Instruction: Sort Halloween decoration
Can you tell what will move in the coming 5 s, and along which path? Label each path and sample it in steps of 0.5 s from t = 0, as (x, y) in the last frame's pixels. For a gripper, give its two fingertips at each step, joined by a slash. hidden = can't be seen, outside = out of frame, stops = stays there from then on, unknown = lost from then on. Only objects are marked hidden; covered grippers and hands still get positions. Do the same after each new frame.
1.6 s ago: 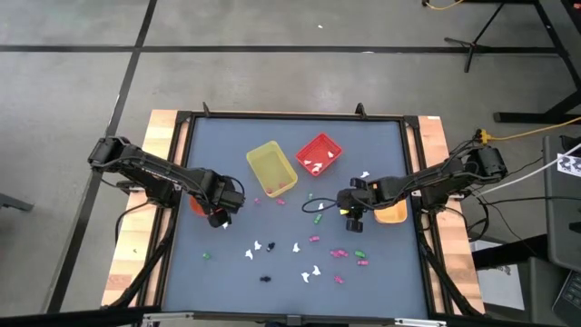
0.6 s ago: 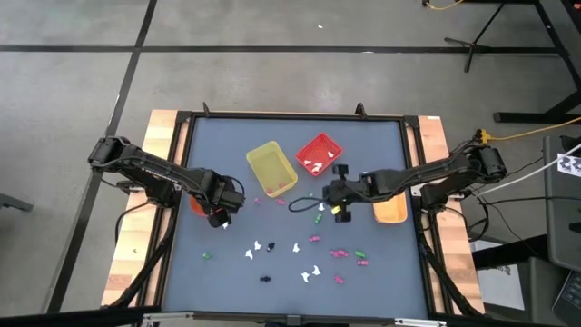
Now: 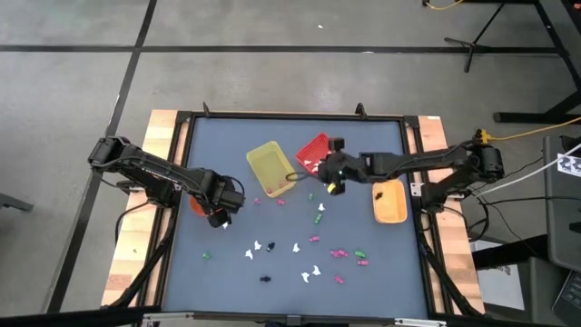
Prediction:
robot's left gripper: (209, 197)/(212, 205) (209, 197)/(212, 205) (209, 197)/(212, 205) (209, 197)/(212, 205) (211, 198)/(215, 205) (212, 198)/(215, 206) (213, 199)/(216, 206) (213, 198)/(217, 205) (213, 198)/(217, 205) (225, 202)/(228, 209) (265, 200)/(267, 207)
robot's right gripper: (321, 164)/(321, 160) (322, 161)/(322, 154) (322, 164)/(322, 151) (318, 180)/(316, 167) (317, 195)/(312, 182) (312, 201)/(306, 190) (312, 202)/(307, 190) (312, 201)/(307, 191) (310, 199)/(309, 196) (310, 196)/(309, 194) (290, 186)/(290, 184)

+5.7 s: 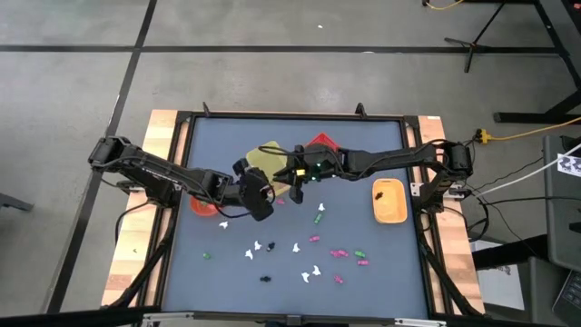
robot's left gripper: (270, 180)/(274, 187) (275, 178)/(279, 185) (276, 179)/(277, 181) (276, 180)/(276, 181) (259, 196)/(259, 197) (209, 198)/(209, 198) (206, 194)/(208, 198) (210, 194)/(213, 200) (213, 195)/(216, 201) stops
robot's right gripper: (274, 179)/(274, 176) (274, 179)/(274, 176) (274, 179)/(274, 176) (274, 180)/(274, 177) (283, 188)/(285, 181) (314, 199)/(315, 191) (319, 201)/(321, 194) (330, 233)/(329, 225) (343, 251)/(343, 241) (343, 259)/(343, 250) (342, 259)/(342, 250)

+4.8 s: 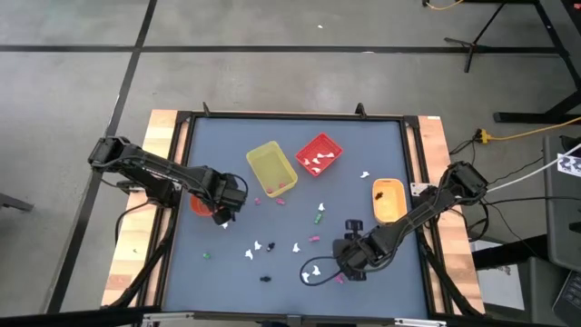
robot's left gripper: (214, 195)/(218, 201) (215, 195)/(218, 201) (215, 195)/(219, 201) (221, 196)/(224, 202) (231, 199)/(235, 204) stops
robot's right gripper: (345, 256)/(344, 247) (343, 257)/(342, 250) (342, 254)/(342, 252) (319, 232)/(318, 229) (300, 210)/(300, 210) (321, 236)/(321, 235) (334, 251)/(333, 242) (337, 247)/(336, 238) (337, 249)/(336, 240) (335, 248)/(335, 240) (322, 244)/(321, 242)

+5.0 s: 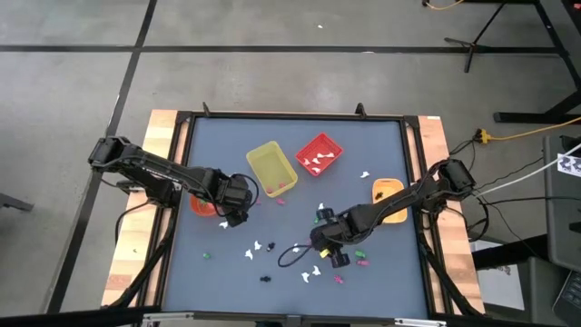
robot's left gripper: (233, 198)/(236, 203) (233, 196)/(236, 202) (242, 199)/(245, 204) (256, 224)/(258, 231) (263, 240)/(263, 251) (261, 245)/(260, 256) (260, 243)/(260, 254) (259, 245)/(258, 253) stops
robot's right gripper: (322, 244)/(321, 242) (292, 209)/(291, 207) (281, 182)/(281, 175) (286, 180)/(285, 169) (314, 189)/(312, 179) (330, 210)/(326, 198) (331, 215)/(327, 204) stops

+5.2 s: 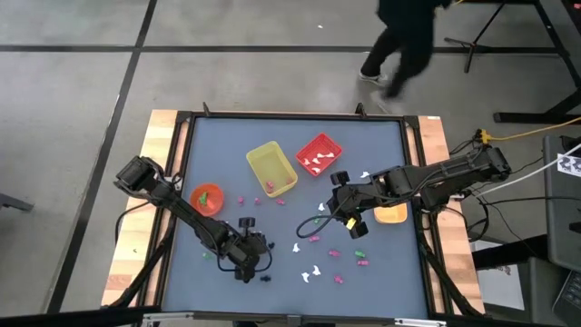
white ghost figure: hidden hidden hidden hidden (311, 220) hidden hidden (315, 164) stops
robot's left gripper: (260, 248)/(260, 252) (268, 249)/(267, 252) (268, 249)/(268, 252) (276, 243)/(277, 246) (308, 225)/(308, 228) (320, 181)/(321, 184) (315, 152)/(316, 154) stops
robot's right gripper: (331, 215)/(327, 204) (331, 215)/(327, 204) (331, 216)/(327, 204) (339, 212)/(335, 201) (359, 202)/(355, 190) (363, 189)/(362, 176) (363, 190)/(361, 177) (363, 190)/(361, 178) (367, 180)/(365, 168) (366, 158)/(368, 148) (340, 196)/(337, 186)

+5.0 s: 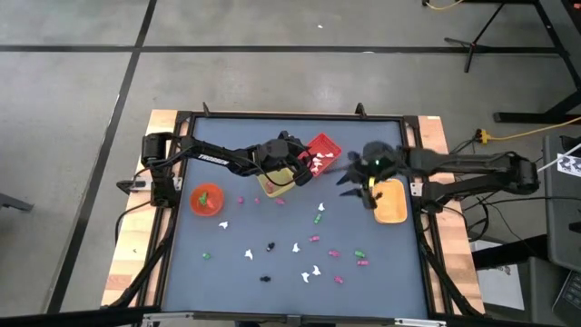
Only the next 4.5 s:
robot's left gripper: (313, 149)/(316, 155) (308, 157)/(311, 165) (297, 184)/(299, 192) (295, 192)/(296, 201) stops
robot's right gripper: (340, 196)/(337, 186) (333, 202)/(331, 192) (319, 213)/(316, 203) (322, 216)/(318, 207) (323, 213)/(320, 204) (323, 213)/(320, 204) (322, 211)/(320, 207) (321, 211)/(320, 209) (319, 207)/(318, 204) (321, 173)/(321, 170)

